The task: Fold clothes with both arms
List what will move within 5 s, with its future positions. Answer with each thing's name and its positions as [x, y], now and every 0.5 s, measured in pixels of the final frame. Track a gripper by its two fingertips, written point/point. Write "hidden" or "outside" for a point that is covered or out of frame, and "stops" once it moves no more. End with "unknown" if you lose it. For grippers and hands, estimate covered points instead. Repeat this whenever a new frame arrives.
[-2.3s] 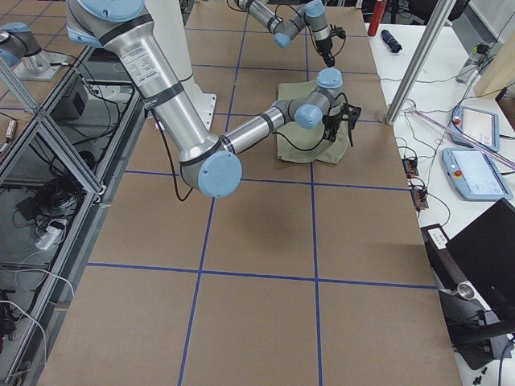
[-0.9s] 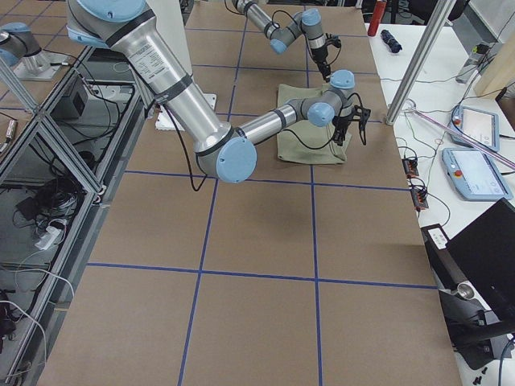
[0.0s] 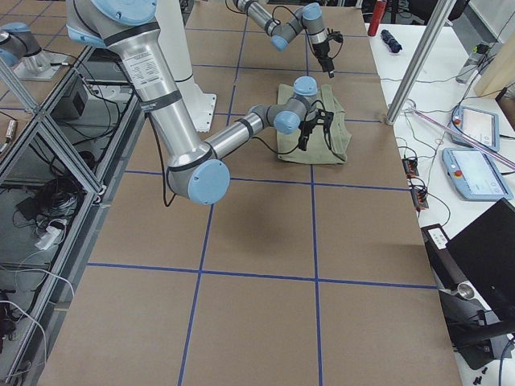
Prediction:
olive green shirt: [313, 124] [313, 124] [313, 124] [313, 124] [298, 130] [280, 138] [272, 140] [266, 141] stops
robot's left gripper: [324, 74]/[330, 79] [324, 72]/[330, 77] [324, 72]/[329, 77] [324, 72]/[329, 77] [324, 72]/[329, 76] [323, 71]/[329, 75] [322, 71]/[327, 75] [307, 76]/[311, 80] [282, 88]/[287, 94] [269, 95]/[275, 102] [270, 97]/[276, 104]
robot's right gripper: [309, 134]/[304, 150] [290, 142]/[284, 157] [288, 148]/[282, 162] [285, 154]/[283, 158] [271, 156]/[271, 157] [234, 153]/[233, 153] [213, 144]/[212, 146] [221, 128]/[215, 142] [246, 117]/[239, 134] [252, 115]/[245, 132] [253, 115]/[246, 132]

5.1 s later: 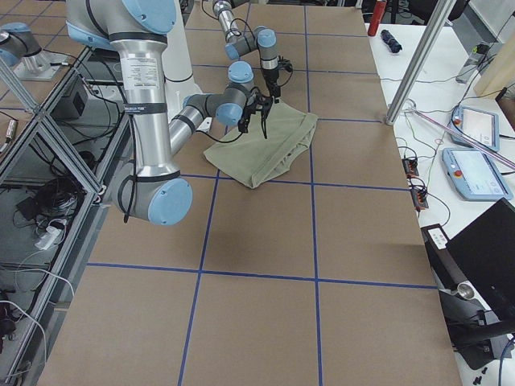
olive green shirt: [263, 142] [268, 136] [274, 130] [285, 125] [297, 122] [304, 123] stops
robot's left gripper: [271, 98]/[276, 104] [273, 101]/[273, 102] [290, 91]/[290, 91] [313, 89]/[313, 89] [335, 92]/[335, 92] [347, 96]/[348, 96] [347, 91]/[351, 97] [341, 84]/[344, 90] [321, 66]/[322, 71] [317, 61]/[317, 66] [314, 60]/[314, 65]
robot's right gripper: [253, 115]/[246, 132] [254, 115]/[247, 132] [256, 114]/[249, 132] [257, 112]/[250, 130] [258, 112]/[251, 129] [258, 113]/[252, 130] [259, 115]/[252, 132] [262, 119]/[255, 135] [262, 120]/[258, 133] [256, 129]/[256, 141] [255, 132]/[256, 144]

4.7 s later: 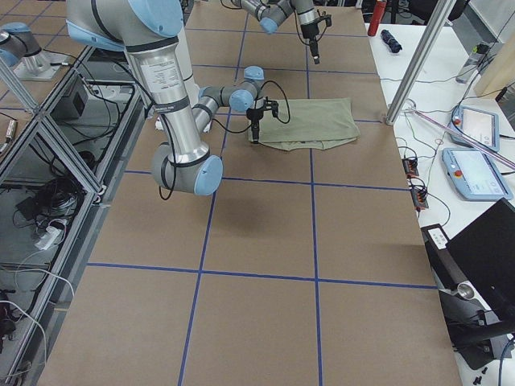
robot's right gripper: [255, 131]/[256, 143] [256, 134]/[257, 145] [259, 138]/[260, 149] [259, 148]/[260, 160] [264, 140]/[266, 152] [274, 125]/[277, 136] [281, 130]/[284, 141] [282, 133]/[284, 139] [282, 135]/[282, 136] [281, 136]/[281, 136] [280, 143]/[280, 143]

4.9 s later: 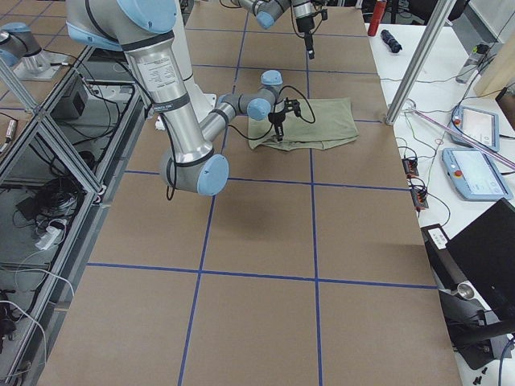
robot's right gripper: [280, 140]/[280, 140] [283, 147]/[283, 148] [286, 133]/[289, 142] [284, 131]/[287, 144] [285, 140]/[289, 152] [291, 145]/[295, 158] [293, 148]/[297, 160] [293, 155]/[298, 167] [302, 148]/[307, 161] [310, 137]/[315, 149] [307, 141]/[312, 153]

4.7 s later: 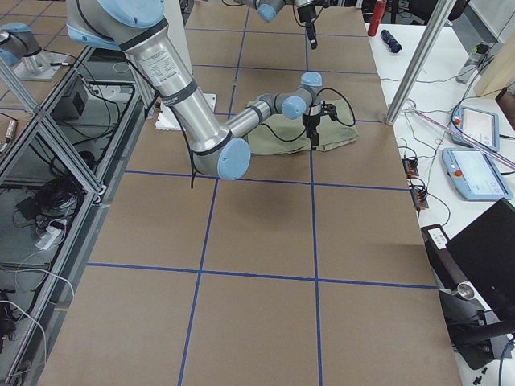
robot's right gripper: [308, 138]/[313, 150] [307, 144]/[312, 156] [312, 150]/[317, 162] [318, 152]/[322, 164] [332, 134]/[336, 146] [344, 125]/[348, 136] [345, 123]/[349, 133] [343, 129]/[346, 135] [346, 133]/[347, 135] [353, 140]/[355, 142] [359, 148]/[364, 154]

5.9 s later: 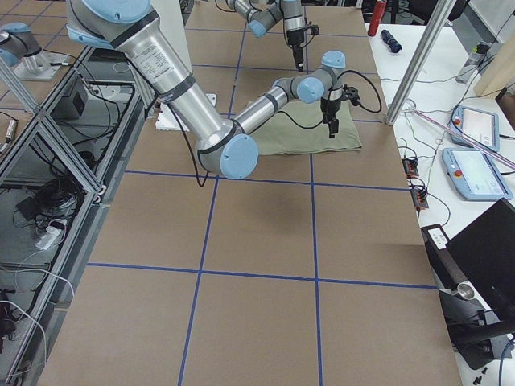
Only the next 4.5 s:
robot's left gripper: [297, 70]/[299, 74] [274, 91]/[280, 95] [260, 99]/[267, 104] [254, 100]/[261, 106] [252, 102]/[258, 108] [251, 103]/[257, 109] [251, 104]/[257, 109] [253, 107]/[255, 109] [252, 105]/[252, 105] [250, 97]/[251, 98]
robot's right gripper: [325, 124]/[331, 137] [302, 115]/[303, 131] [289, 116]/[288, 132] [288, 117]/[286, 133] [287, 117]/[286, 133] [287, 118]/[286, 134] [287, 118]/[286, 134] [287, 118]/[286, 134] [285, 119]/[283, 135] [275, 117]/[270, 131]

